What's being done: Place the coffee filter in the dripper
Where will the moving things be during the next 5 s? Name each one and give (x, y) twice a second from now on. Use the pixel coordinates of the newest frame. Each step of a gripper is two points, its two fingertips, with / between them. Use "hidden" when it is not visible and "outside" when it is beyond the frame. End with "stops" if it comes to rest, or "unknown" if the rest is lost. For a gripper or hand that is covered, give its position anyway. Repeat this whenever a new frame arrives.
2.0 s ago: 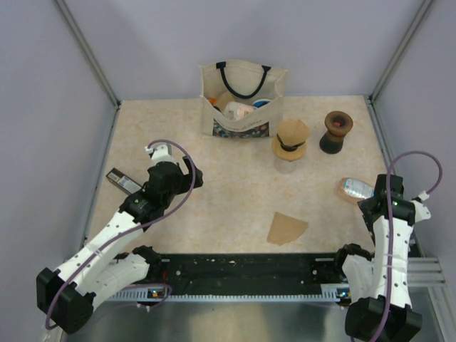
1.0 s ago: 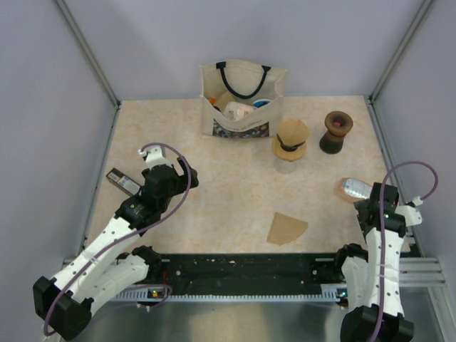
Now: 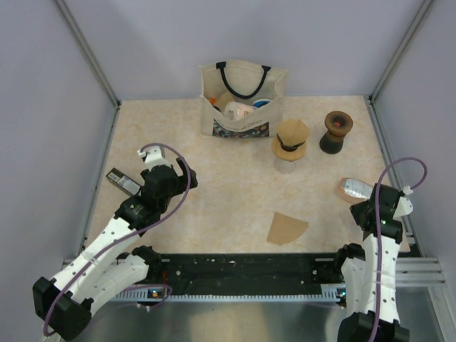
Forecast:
clear glass dripper cone: hidden hidden (358, 114) hidden (342, 115) (342, 115) (341, 117) (341, 117) (341, 117) (341, 115) (342, 113)
robot's left gripper: (170, 180)/(193, 172) (169, 181)/(192, 173) (169, 180)/(193, 172) (162, 180)/(186, 171) (160, 178)/(185, 169) (160, 179)/(185, 170) (160, 178)/(185, 170) (161, 179)/(186, 170) (161, 179)/(186, 170) stops
robot's right gripper: (355, 210)/(355, 211) (346, 178)/(347, 179) (359, 109)/(360, 109) (343, 98)/(345, 97) (337, 113)/(338, 111) (333, 117)/(334, 116) (333, 119)/(334, 118) (332, 120)/(333, 119) (331, 124)/(334, 119) (331, 117)/(338, 107) (333, 96)/(359, 79)

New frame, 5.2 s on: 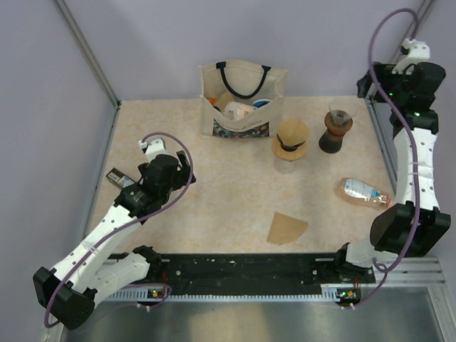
dark carafe with wooden collar: (335, 133) (335, 133) (335, 133) (335, 133) (335, 132) (335, 131) (336, 130) (337, 127) (337, 125) stops
robot's right gripper: (358, 82)/(386, 84) (353, 101)/(371, 111) (346, 102)/(358, 108) (347, 109)/(356, 113) (346, 112)/(348, 113) stops

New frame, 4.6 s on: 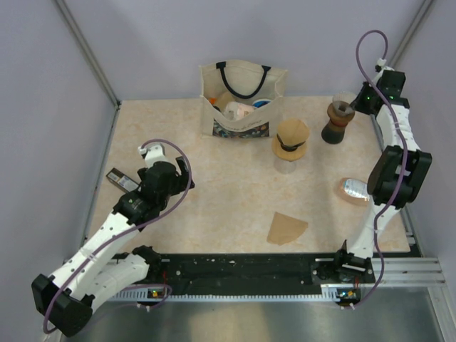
robot's left gripper: (164, 182)/(189, 175) (165, 182)/(189, 175) (165, 182)/(189, 175) (164, 182)/(188, 174) (164, 182)/(188, 174) (164, 181)/(188, 174) (165, 181)/(189, 174) (181, 192)/(203, 187) (203, 208)/(222, 204) (212, 210)/(230, 205) (242, 213)/(253, 211)
robot's right gripper: (349, 112)/(350, 113) (348, 113)/(350, 114) (348, 112)/(350, 112) (346, 111)/(348, 112) (343, 115)/(347, 117) (339, 107)/(352, 113) (352, 97)/(378, 107) (299, 189)/(323, 195) (286, 218)/(310, 227) (281, 217)/(301, 229) (276, 211)/(295, 223)

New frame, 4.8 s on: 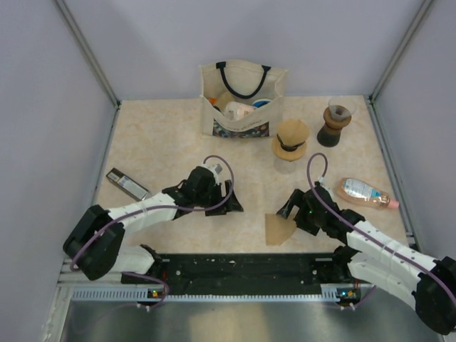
brown paper coffee filter: (279, 229) (277, 230) (274, 231) (274, 232) (275, 231) (271, 203) hidden hidden hidden hidden hidden
robot's left gripper: (227, 213)/(243, 209) (253, 218)/(260, 217) (259, 222)/(262, 222) (260, 223)/(263, 223) (260, 224)/(265, 223) (218, 190)/(237, 185) (207, 191)/(227, 188) (219, 198)/(237, 195) (235, 205)/(249, 199) (230, 214)/(246, 209) (228, 214)/(243, 210)
robot's right gripper: (278, 213)/(297, 224) (273, 210)/(291, 221) (269, 210)/(284, 222) (267, 212)/(281, 222) (276, 220)/(276, 220) (262, 197)/(262, 196) (241, 210)/(240, 209) (251, 223)/(250, 223) stops

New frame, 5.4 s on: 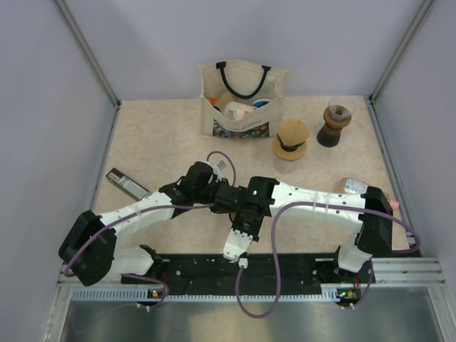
brown paper coffee filter: hidden (223, 198) (217, 186) (223, 191) (227, 192) (231, 191) (234, 190) (237, 186) (237, 187) (240, 192) (261, 168)
robot's left gripper: (241, 210)/(243, 209) (232, 191)/(232, 191) (213, 176)/(213, 176) (222, 183)/(222, 183) (226, 185)/(226, 185) (227, 186)/(227, 186) (228, 185)/(228, 185) (226, 184)/(226, 184) (223, 188)/(223, 188) (223, 186)/(237, 188) (207, 175)/(230, 179)
robot's right gripper: (248, 221)/(247, 221) (245, 213)/(225, 193) (247, 188)/(269, 170) (233, 192)/(253, 185) (229, 187)/(247, 181) (231, 187)/(250, 184) (239, 187)/(252, 186) (242, 189)/(243, 189) (243, 191)/(243, 191) (248, 189)/(248, 189) (260, 170)/(261, 170)

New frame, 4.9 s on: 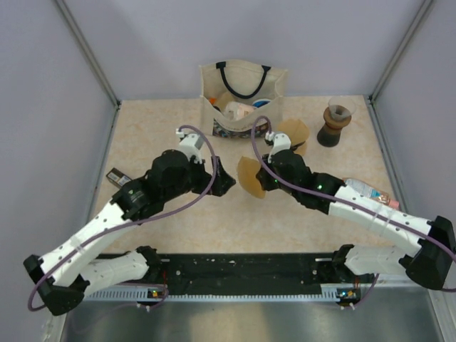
brown paper coffee filter: (252, 177) (324, 102) (338, 97) (348, 95) (344, 101) stops
robot's left gripper: (211, 176)/(234, 180) (193, 172)/(217, 171) (190, 172)/(212, 167) (187, 172)/(209, 166) (188, 175)/(210, 169) (189, 177)/(210, 171) stops
robot's right gripper: (258, 174)/(258, 174) (328, 102)/(329, 102) (353, 97)/(353, 98) (351, 101)/(351, 101) (346, 110)/(348, 111) (345, 103)/(355, 107) (355, 86)/(364, 89) (342, 94)/(348, 95) (338, 105)/(343, 106) (339, 108)/(342, 109) (337, 110)/(339, 110)

